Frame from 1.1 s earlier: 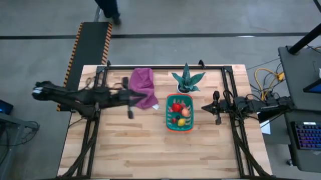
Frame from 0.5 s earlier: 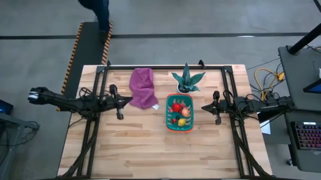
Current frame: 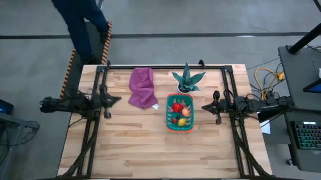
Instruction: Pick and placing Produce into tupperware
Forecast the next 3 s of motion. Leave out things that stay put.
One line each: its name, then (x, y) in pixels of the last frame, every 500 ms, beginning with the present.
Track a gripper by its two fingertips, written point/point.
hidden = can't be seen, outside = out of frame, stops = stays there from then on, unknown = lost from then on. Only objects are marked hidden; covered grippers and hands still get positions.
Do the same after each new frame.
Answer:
robot's left gripper: (120, 97)/(120, 97) (126, 109)/(126, 109) stops

